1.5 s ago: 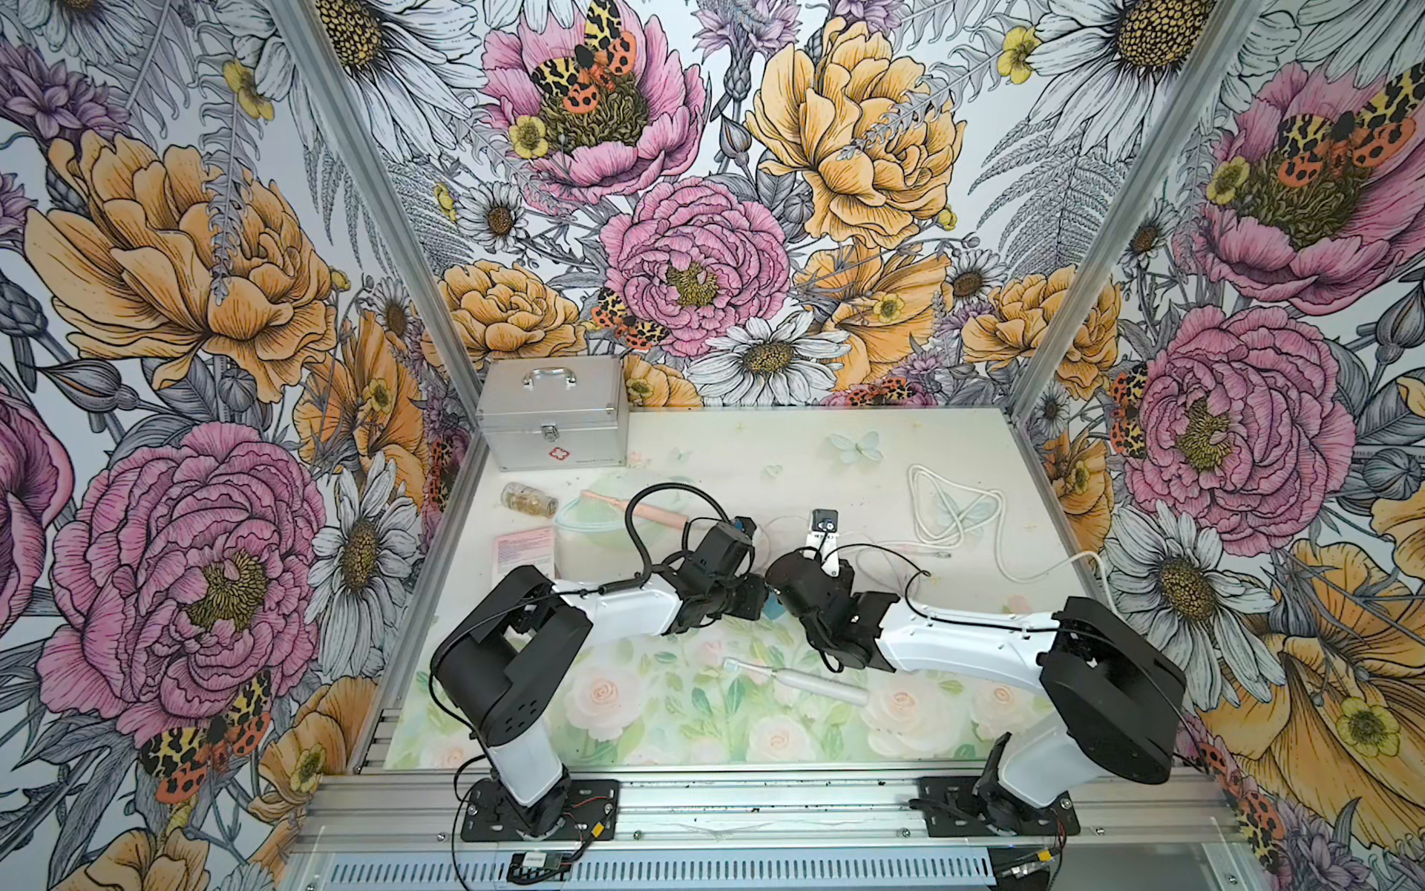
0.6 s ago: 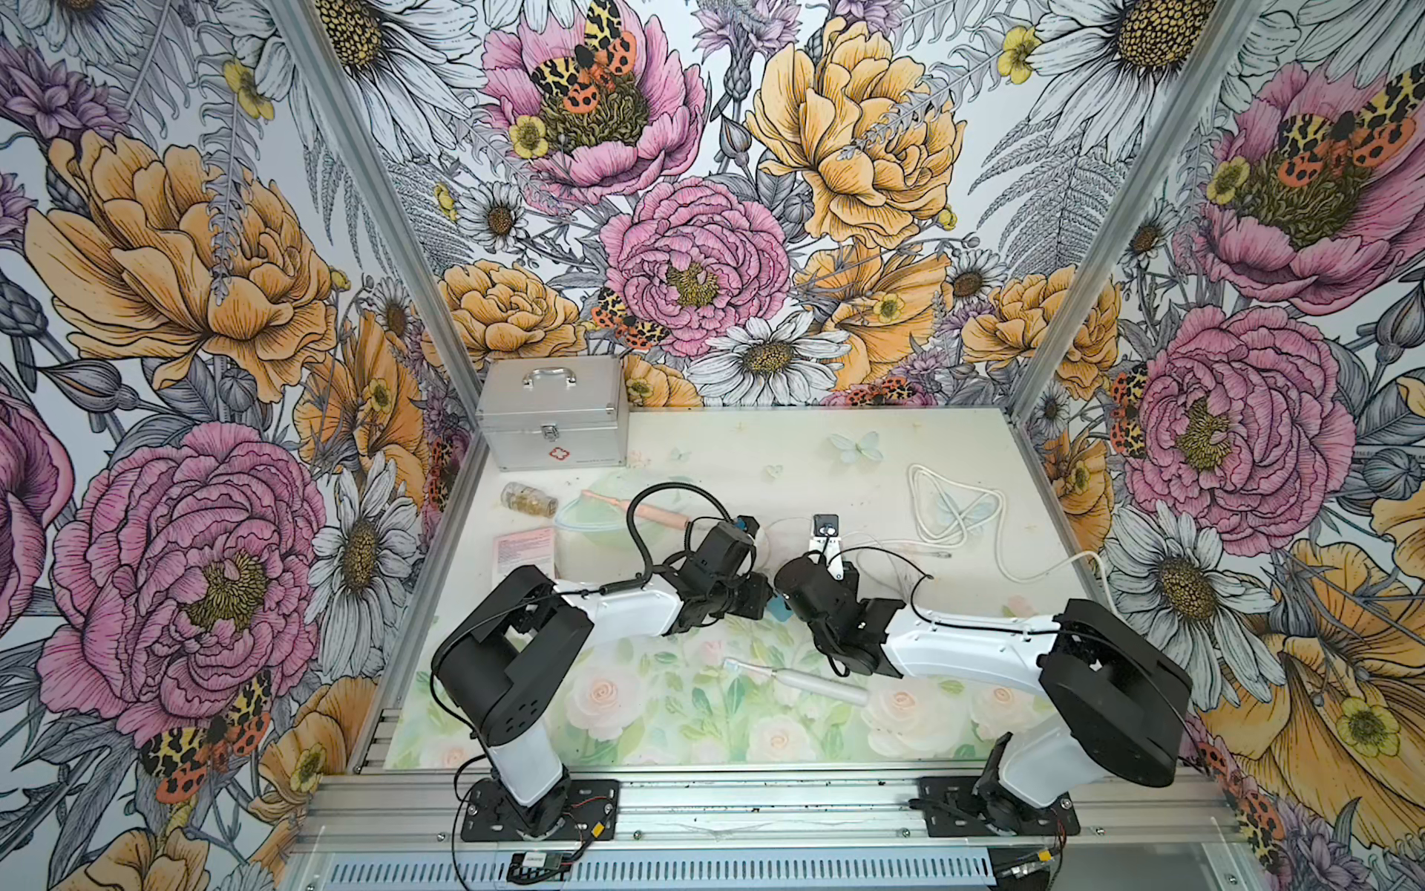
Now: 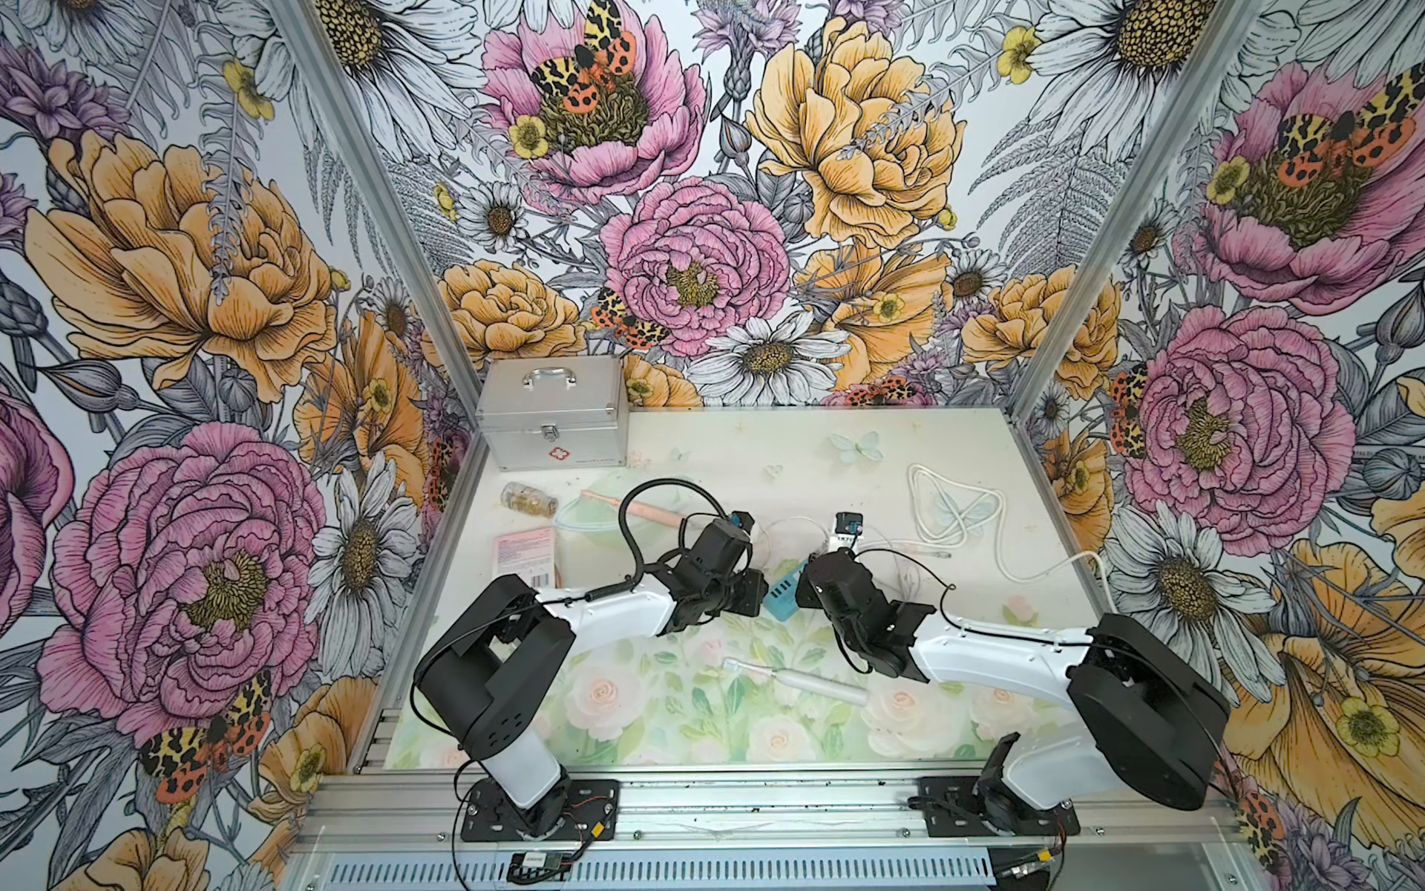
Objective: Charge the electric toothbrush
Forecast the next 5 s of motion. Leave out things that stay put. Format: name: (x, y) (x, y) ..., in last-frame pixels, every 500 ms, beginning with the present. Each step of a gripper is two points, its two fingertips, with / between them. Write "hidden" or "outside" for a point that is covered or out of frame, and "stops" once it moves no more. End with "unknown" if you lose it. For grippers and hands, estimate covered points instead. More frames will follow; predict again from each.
robot's left gripper: (753, 587)/(766, 589) (751, 577)/(765, 580) (750, 574)/(765, 577) (751, 538)/(769, 543) (776, 509)/(795, 515) (801, 508)/(822, 521) (797, 505)/(815, 526) (813, 527)/(817, 536) (815, 532)/(818, 541) (811, 508)/(823, 539) (790, 508)/(805, 542)
robot's right gripper: (814, 565)/(816, 565) (824, 558)/(826, 558) (827, 572)/(850, 574) (913, 552)/(943, 564) (920, 535)/(937, 547) (927, 537)/(945, 552) (938, 539)/(957, 554) (939, 543)/(958, 559) (935, 550)/(954, 567) (926, 544)/(943, 562) (927, 545)/(941, 559)

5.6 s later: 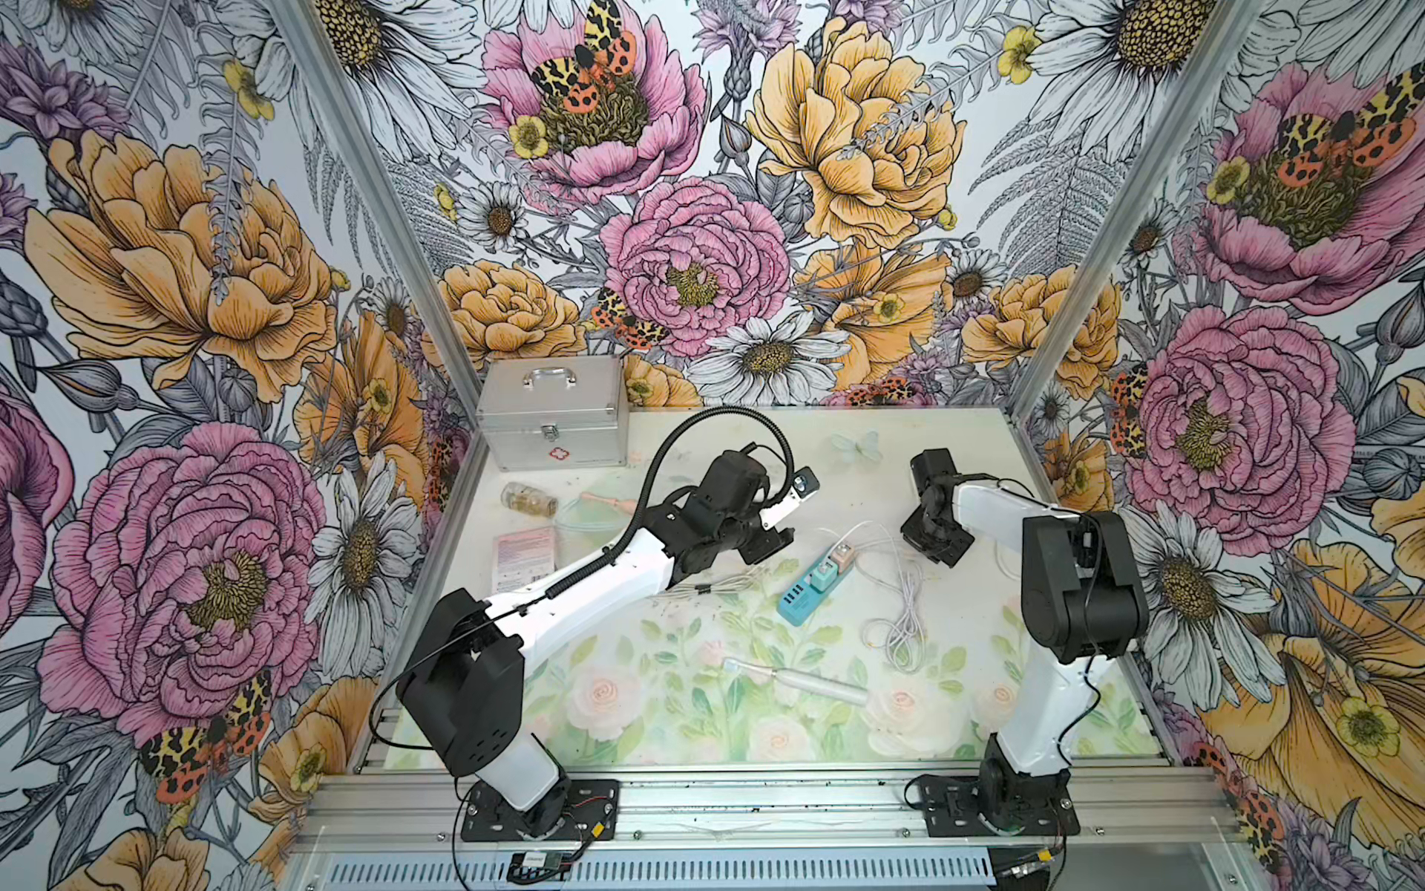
white charging cable: (899, 610) (899, 610) (911, 596) (901, 564) (898, 570) (899, 568) (899, 568) (899, 568) (902, 577) (910, 604) (898, 606)
robot's left gripper: (770, 497)/(790, 531) (758, 494)/(783, 524) (774, 469)/(808, 492) (887, 478)/(908, 498) (921, 480)/(925, 484) (924, 480)/(925, 481) (925, 478)/(926, 479) (927, 479)/(928, 480) (898, 526)/(917, 551) (841, 615)/(859, 649) (822, 657)/(855, 680)
robot's right gripper: (926, 550)/(932, 554) (935, 552)/(936, 553) (962, 468)/(964, 469) (917, 439)/(918, 440) (912, 453)/(913, 453) (915, 449)/(922, 451) (918, 447)/(927, 449) (921, 445)/(922, 446) (928, 450)/(930, 450) (928, 491)/(930, 491) (940, 502)/(942, 502)

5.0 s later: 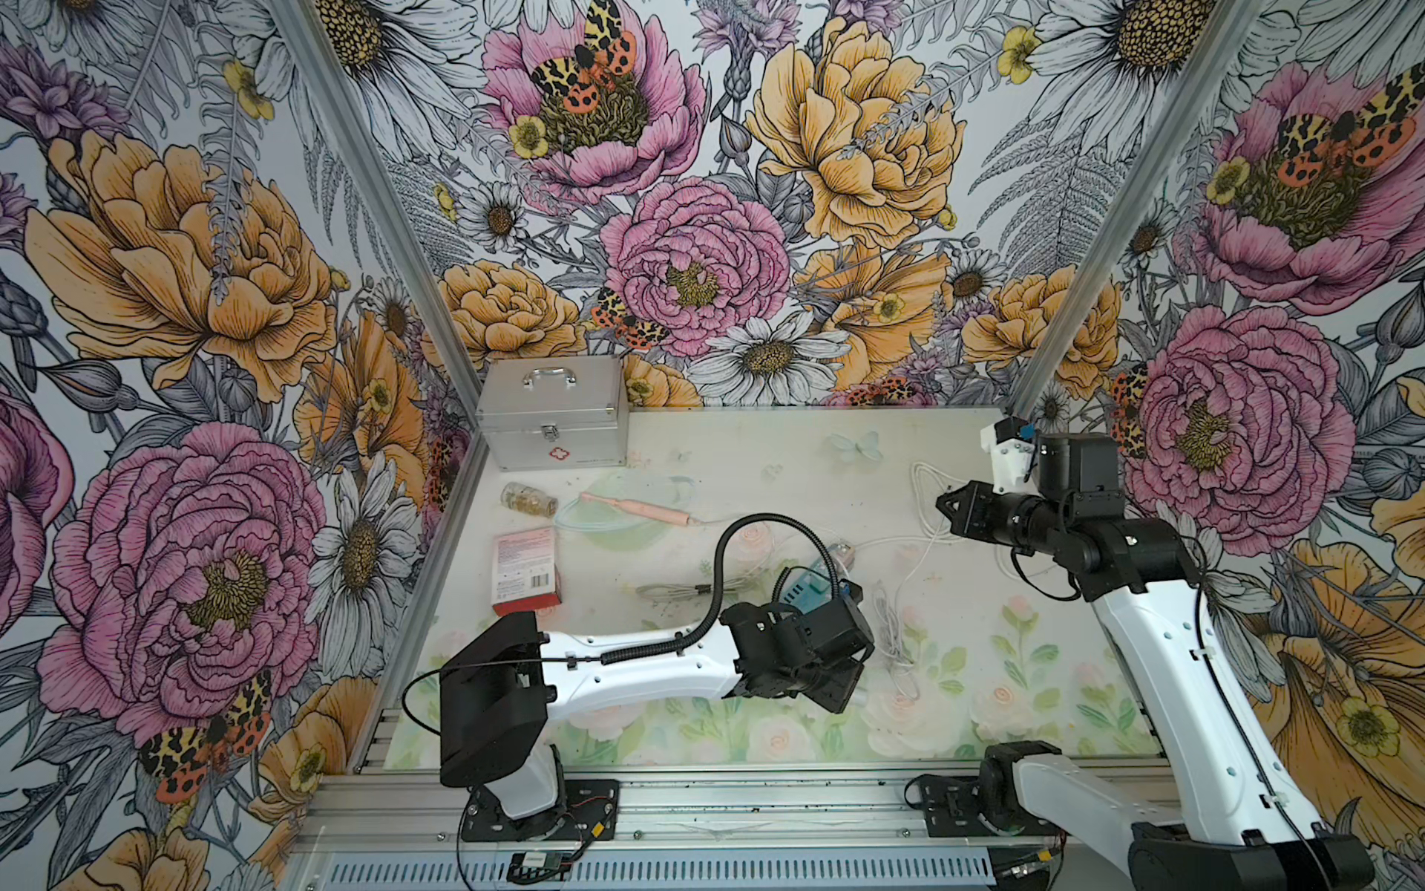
white electric toothbrush: (802, 679) (802, 679) (802, 679) (802, 684) (794, 695) (737, 574) (700, 469) (699, 448) stops
white charging cable: (897, 606) (897, 597) (896, 596) (895, 595) (893, 597) (873, 608) (835, 623) (808, 624) stops
robot's left gripper: (818, 660)/(853, 681) (785, 678)/(828, 670) (793, 691)/(826, 668) (788, 702)/(815, 679) (790, 693)/(799, 685) (741, 570)/(751, 562) (684, 452)/(694, 447) (695, 446)/(704, 441) (699, 447)/(708, 442) stops
robot's right gripper: (940, 502)/(943, 502) (941, 494)/(943, 494) (929, 494)/(931, 494) (925, 492)/(926, 493) (916, 494)/(918, 495) (860, 512)/(861, 512) (765, 551)/(766, 550) (738, 534)/(738, 534) stops

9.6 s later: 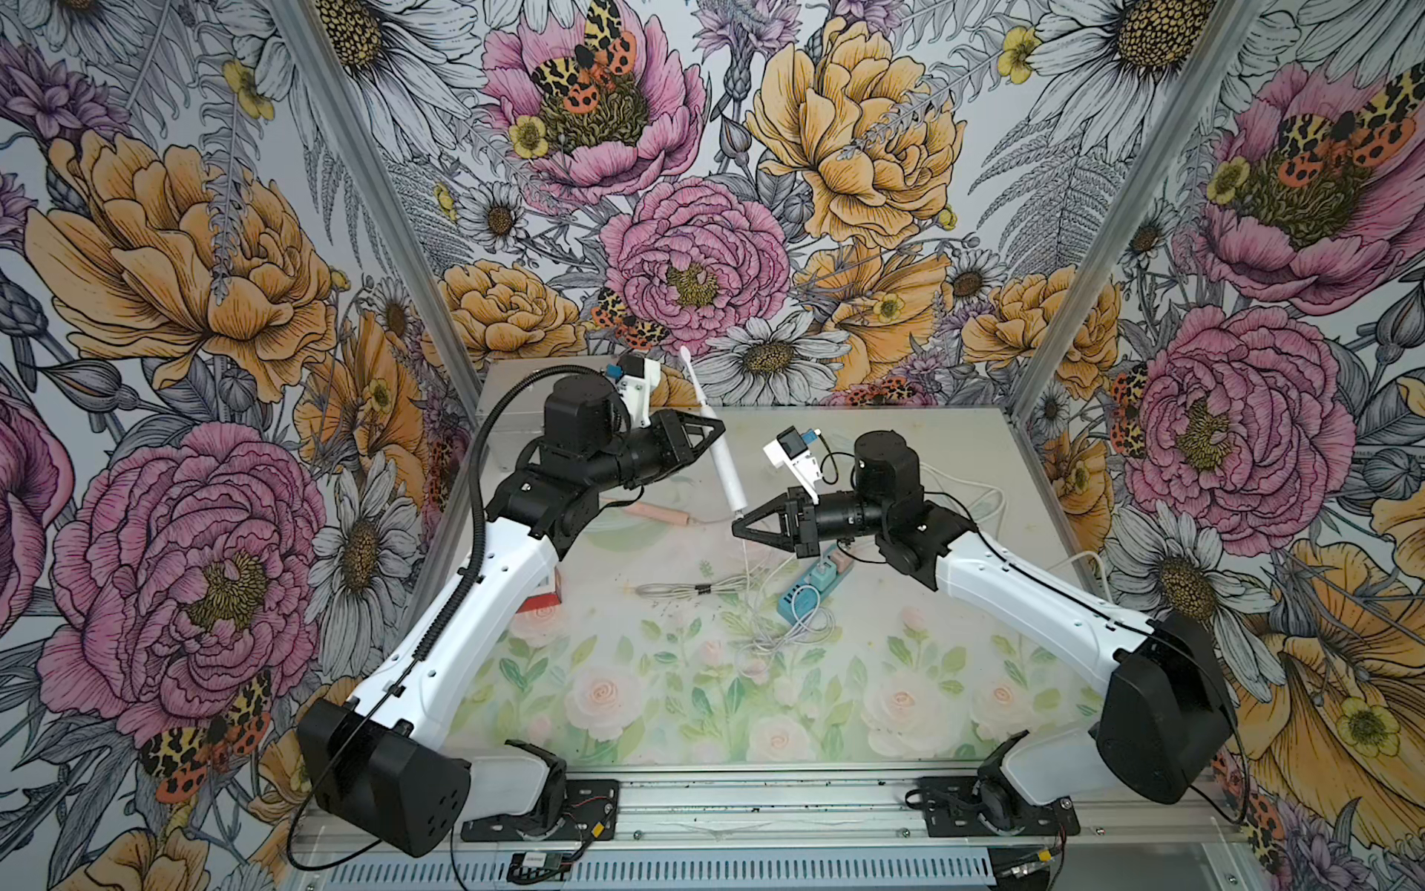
white electric toothbrush: (717, 434) (712, 434) (712, 428) (715, 428) (721, 430) (725, 434) (688, 502) (638, 624) (623, 643) (610, 640) (608, 639)
white charging cable: (781, 617) (779, 615) (775, 613) (773, 613) (770, 615) (770, 617) (766, 633) (756, 651) stops
robot's left gripper: (716, 434)/(724, 429) (712, 435)/(720, 430) (712, 427)/(720, 422) (713, 426)/(722, 422) (722, 431)/(731, 429) (727, 437)/(737, 437) (678, 492)/(688, 487) (631, 615)/(641, 608) (606, 639)/(642, 614) (530, 546)/(584, 518) (531, 561)/(589, 552)
robot's right gripper: (734, 526)/(734, 525) (735, 525)/(736, 524) (731, 520)/(731, 519) (725, 518)/(726, 518) (729, 522)/(729, 521) (736, 523)/(736, 523) (742, 567)/(747, 560) (804, 532)/(825, 527) (835, 517)/(865, 518) (970, 498)/(1016, 513) (937, 529)/(985, 536)

